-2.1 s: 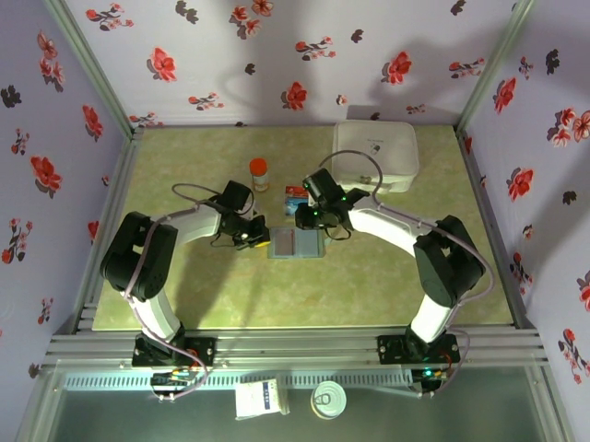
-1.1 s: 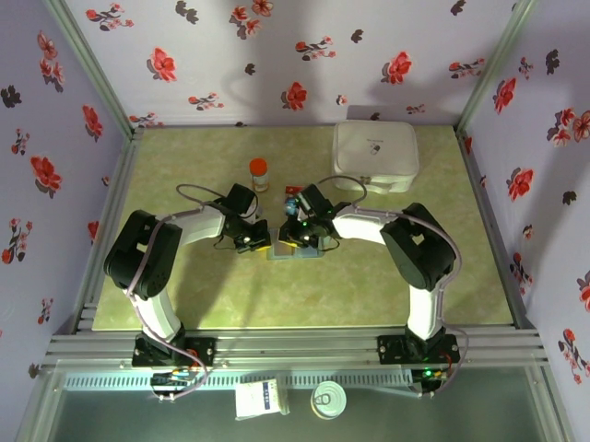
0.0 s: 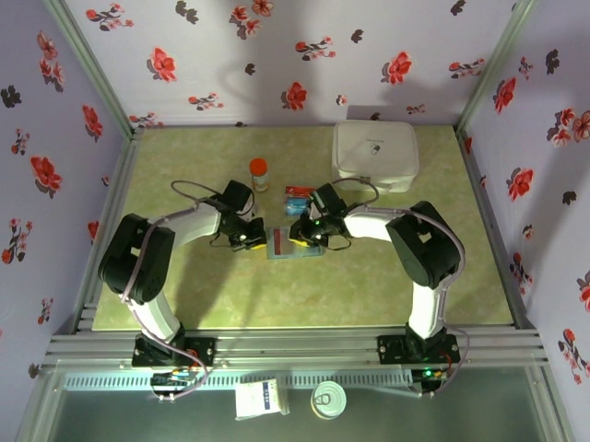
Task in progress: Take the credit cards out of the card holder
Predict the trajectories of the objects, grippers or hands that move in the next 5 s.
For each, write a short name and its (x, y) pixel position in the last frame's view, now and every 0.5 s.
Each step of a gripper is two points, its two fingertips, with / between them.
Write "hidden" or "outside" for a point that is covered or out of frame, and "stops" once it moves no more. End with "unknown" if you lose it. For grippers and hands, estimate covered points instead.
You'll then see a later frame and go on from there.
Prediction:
teal card holder: (295, 242) (295, 242) (295, 242) (295, 241) (295, 241) (298, 242) (300, 242) (301, 243) (307, 243) stops
red credit card: (283, 242) (283, 242) (283, 242) (284, 241) (284, 241) (286, 242) (288, 242) (289, 243) (295, 244) stops
robot's left gripper: (264, 244)/(264, 244) (272, 235)/(279, 232) (277, 237)/(286, 233) (280, 238)/(288, 234) (284, 239)/(290, 236) (287, 238)/(291, 236) (288, 238)/(292, 236) (289, 239)/(293, 236) (286, 237)/(290, 235) (285, 239)/(285, 238) (277, 240)/(277, 240)
robot's right gripper: (291, 238)/(296, 240) (293, 239)/(296, 240) (296, 240)/(297, 240) (298, 240)/(298, 241) (299, 241)/(300, 241) (299, 240)/(302, 241) (306, 237)/(309, 238) (297, 245)/(299, 246) (306, 246)/(308, 247) (302, 243)/(306, 244) (299, 245)/(304, 246)

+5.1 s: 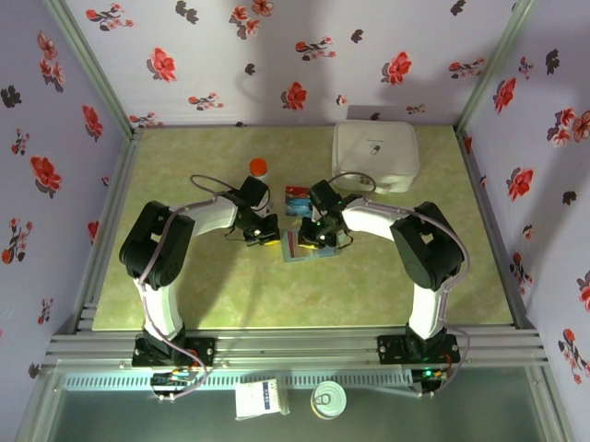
robot's left gripper: (277, 240)/(277, 240) (275, 240)/(276, 240) (283, 230)/(290, 227) (293, 238)/(302, 234) (301, 237)/(307, 233) (305, 232)/(309, 230) (316, 232)/(325, 226) (325, 236)/(336, 229) (316, 231)/(327, 225) (278, 233)/(287, 229) (271, 238)/(275, 236)
robot's right gripper: (302, 244)/(306, 245) (308, 242)/(312, 243) (310, 242)/(312, 243) (311, 242)/(313, 243) (311, 242)/(313, 243) (312, 239)/(315, 241) (345, 218)/(352, 220) (350, 225)/(360, 228) (341, 233)/(348, 237) (332, 239)/(335, 240) (333, 237)/(340, 239)

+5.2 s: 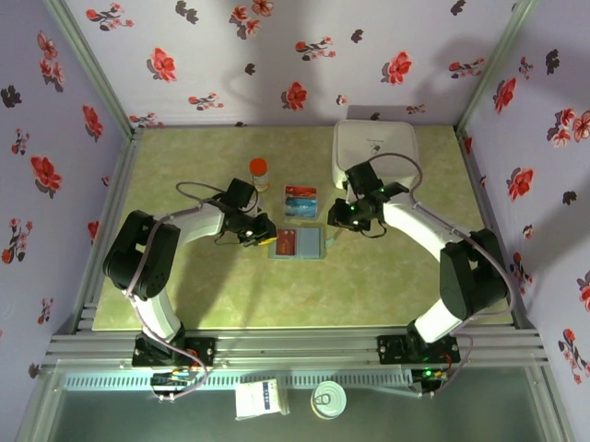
robot's right gripper: (331, 223)/(339, 225) (303, 232)/(310, 234) (294, 236)/(300, 238) (290, 236)/(294, 237) (290, 237)/(295, 239) (292, 234)/(298, 235) (294, 239)/(300, 242) stops

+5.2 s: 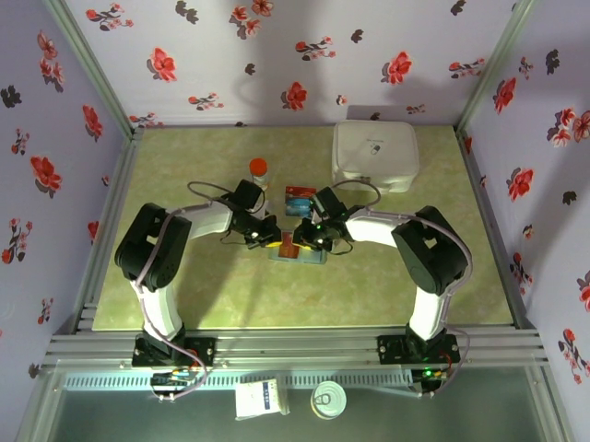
red credit card: (289, 245) (289, 245) (288, 244) (287, 244) (287, 243) (291, 242) (301, 239) (309, 227) (311, 198) (304, 185) (301, 189)
robot's left gripper: (280, 242)/(280, 242) (280, 243)/(280, 243) (280, 242)/(280, 242) (280, 242)/(280, 242) (280, 242)/(280, 242) (279, 242)/(279, 242) (278, 243)/(278, 243) (275, 246)/(275, 246) (270, 241)/(272, 240) (269, 239)/(270, 239) (265, 237)/(266, 237)
robot's right gripper: (295, 242)/(301, 245) (293, 243)/(297, 245) (293, 242)/(295, 243) (293, 241)/(295, 243) (295, 240)/(297, 243) (294, 238)/(295, 240) (303, 236)/(303, 236) (313, 224)/(314, 224) (315, 192)/(315, 192) (302, 179)/(303, 178) (301, 187)/(302, 186)

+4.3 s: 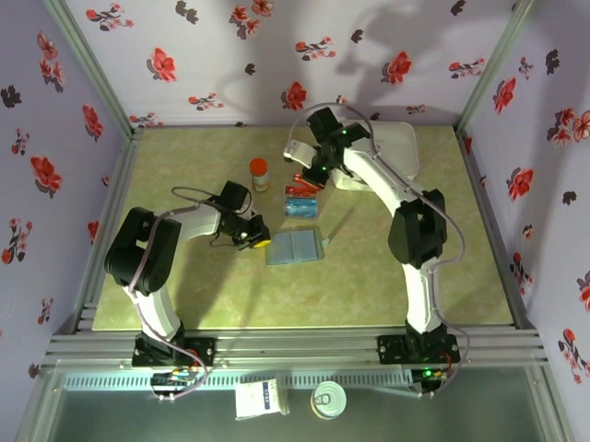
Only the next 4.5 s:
robot's left gripper: (268, 241)/(269, 241) (267, 237)/(268, 236) (264, 235)/(266, 234) (263, 246)/(264, 246) (267, 249)/(267, 249) (266, 251)/(266, 251) (263, 250)/(264, 250) (218, 225)/(239, 220) (161, 211)/(194, 205) (149, 210)/(182, 205)
robot's right gripper: (306, 179)/(307, 179) (301, 186)/(301, 185) (302, 185)/(304, 177) (296, 186)/(304, 179) (279, 238)/(288, 237) (275, 249)/(284, 249) (283, 243)/(293, 244) (341, 208)/(371, 212) (399, 206)/(431, 214) (403, 204)/(435, 212)

